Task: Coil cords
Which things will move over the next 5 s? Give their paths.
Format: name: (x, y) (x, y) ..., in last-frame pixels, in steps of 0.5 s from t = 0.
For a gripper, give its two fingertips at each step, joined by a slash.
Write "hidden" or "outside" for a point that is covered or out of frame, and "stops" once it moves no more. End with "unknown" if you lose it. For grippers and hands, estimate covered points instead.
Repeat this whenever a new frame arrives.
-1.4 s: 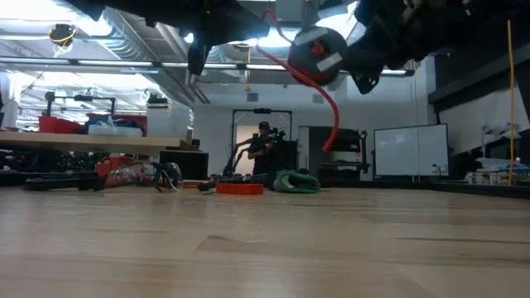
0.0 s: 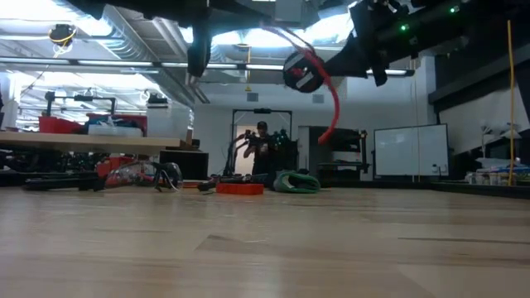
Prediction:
red cord: (315, 64) (310, 73) (304, 82) (287, 94) (250, 111) (248, 115) (269, 111) (308, 58) (303, 67) (277, 102) (262, 122)
black spool with white labels: (304, 71) (311, 86) (319, 100) (317, 96) (304, 65) (315, 85) (342, 140) (341, 133) (342, 133) (341, 134) (323, 110)
robot's left gripper: (270, 14)/(270, 14) (264, 23)/(264, 23) (232, 84)/(232, 84) (259, 8)/(259, 8) (230, 54)/(230, 54) (181, 114)/(181, 114) (224, 51)/(224, 51) outside outside (212, 23)/(212, 23) (186, 105)/(186, 105)
robot's right gripper: (320, 73)/(320, 73) (317, 60)/(317, 60) (327, 78)/(327, 78) (340, 104)/(340, 104) (316, 61)/(316, 61) (331, 76)/(331, 76) (356, 138)/(356, 138) (354, 128)/(354, 128) (355, 128)/(355, 128) (353, 130)/(353, 130) (336, 110)/(336, 110)

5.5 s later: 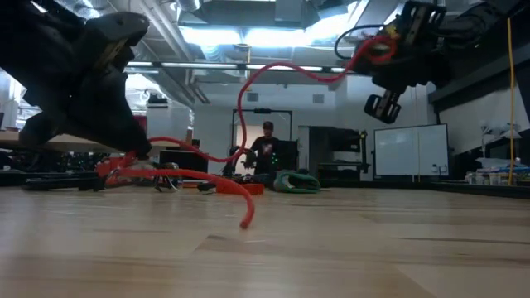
red cord: (233, 156) (227, 165) (231, 170) (241, 173) (251, 175) (254, 175) (256, 175) (257, 175) (255, 179) (250, 168) (232, 157)
black spool with white labels: (378, 55) (392, 48) (398, 48) (399, 52) (401, 56) (394, 71) (385, 89) (377, 103) (354, 82) (349, 20) (344, 1)
robot's left gripper: (147, 152)/(147, 152) (111, 179)/(111, 179) (102, 185)/(112, 180) (40, 208)/(50, 200) (122, 130)/(125, 112) (226, 93)/(230, 79) (251, 109)/(255, 103) (258, 104)/(260, 101) (266, 93)/(269, 85) (286, 51)/(290, 41) (289, 34)/(292, 26)
robot's right gripper: (371, 67)/(371, 67) (396, 51)/(396, 51) (395, 53)/(395, 53) (411, 63)/(411, 63) (407, 69)/(407, 69) (405, 72)/(405, 72) (384, 106)/(384, 106) (380, 109)/(380, 109) (357, 85)/(357, 85) (351, 32)/(351, 33) outside

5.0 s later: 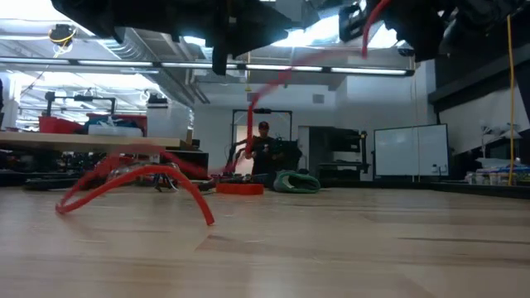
red cord: (232, 157) (166, 161) (206, 187) (201, 187) (202, 185) (202, 182) (205, 179) (216, 173) (220, 171) (222, 170) (225, 167)
black spool with white labels: (344, 1) hidden (329, 2) (316, 6) (314, 4) (313, 2) (311, 1) (307, 0) (312, 0) hidden hidden
robot's left gripper: (289, 34)/(292, 26) (290, 8)/outside (291, 3)/outside (292, 6)/outside (291, 1)/outside (291, 2)/outside (290, 6)/outside (290, 28)/(293, 21) (289, 38)/(292, 32) (289, 39)/(292, 33) (292, 37)/(296, 27)
robot's right gripper: outside outside (334, 8)/(334, 8) (328, 14)/(327, 14) (327, 13)/(327, 13) (323, 11)/(323, 11) outside (321, 2)/(321, 3) outside outside outside

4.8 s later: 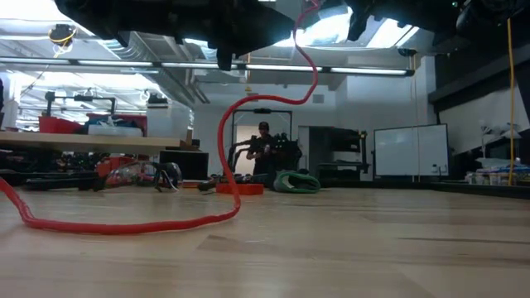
red cord: (225, 167) (225, 166) (230, 169) (210, 172) (213, 170) (224, 167) (235, 164) (243, 163) (250, 162) (257, 161) (260, 162)
black spool with white labels: hidden hidden hidden (315, 9) (324, 34) (335, 66) (346, 97) (344, 110) (340, 119) (336, 127) (324, 138)
robot's left gripper: (291, 36)/(294, 28) (298, 52)/(303, 43) (303, 53)/(305, 49) (299, 78)/(299, 77) (284, 120)/(284, 120) (282, 113)/(282, 113) (293, 99)/(293, 99) (285, 114)/(285, 114) (279, 114)/(279, 114) (283, 107)/(283, 107) (287, 104)/(287, 104)
robot's right gripper: outside outside outside (325, 8)/(325, 8) (337, 65)/(337, 65) (362, 106)/(362, 107) (361, 102)/(361, 102) (352, 118)/(352, 118) (351, 120)/(351, 120) (350, 123)/(350, 123) (339, 134)/(339, 134)

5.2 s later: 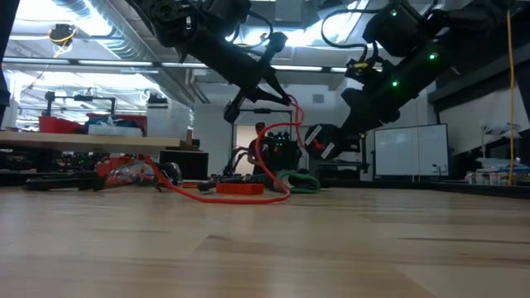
red cord: (261, 163) (254, 165) (252, 163) (243, 165) (244, 163) (242, 162) (241, 161) (223, 166) (217, 169) (222, 169) (227, 168)
black spool with white labels: (324, 142) (301, 144) (292, 137) (282, 123) (287, 137) (274, 117) (272, 111) (271, 111) (264, 92) (277, 94) (289, 95)
robot's left gripper: (290, 102)/(290, 102) (293, 101)/(293, 101) (299, 96)/(299, 96) (299, 100)/(299, 100) (293, 95)/(293, 95) (295, 93)/(295, 93) (299, 88)/(300, 88) (288, 104)/(288, 104) (278, 112)/(278, 112) (261, 116)/(261, 116) (257, 117)/(258, 117)
robot's right gripper: (337, 136)/(337, 136) (316, 139)/(316, 139) (309, 130)/(309, 130) (299, 120)/(299, 120) (303, 129)/(303, 129) (288, 112)/(289, 112) (289, 110)/(289, 110) (287, 107)/(287, 107) (280, 94)/(280, 94) (286, 80)/(286, 80) (318, 107)/(318, 107)

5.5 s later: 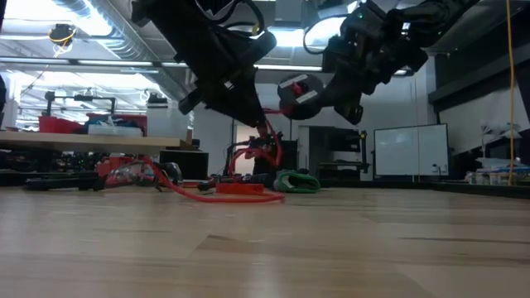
red cord: (233, 168) (238, 169) (238, 163) (240, 128) (316, 166) (296, 156) (289, 146) (283, 139) (264, 142) (225, 153) (193, 157)
black spool with white labels: (301, 97) (308, 77) (323, 51) (323, 2) (328, 1) (331, 0) hidden hidden hidden hidden (301, 63)
robot's left gripper: (256, 126)/(262, 123) (231, 142)/(235, 140) (225, 130)/(235, 122) (239, 132)/(252, 128) (241, 137)/(255, 133) (272, 101)/(286, 93) (303, 76)/(318, 66) (312, 74)/(326, 65) (314, 76)/(315, 75) (277, 102)/(277, 102) (255, 104)/(255, 104)
robot's right gripper: (317, 102)/(317, 102) (324, 87)/(324, 87) (335, 66)/(335, 66) (344, 7)/(344, 7) (338, 11)/(338, 11) outside outside outside outside outside (311, 62)/(311, 62)

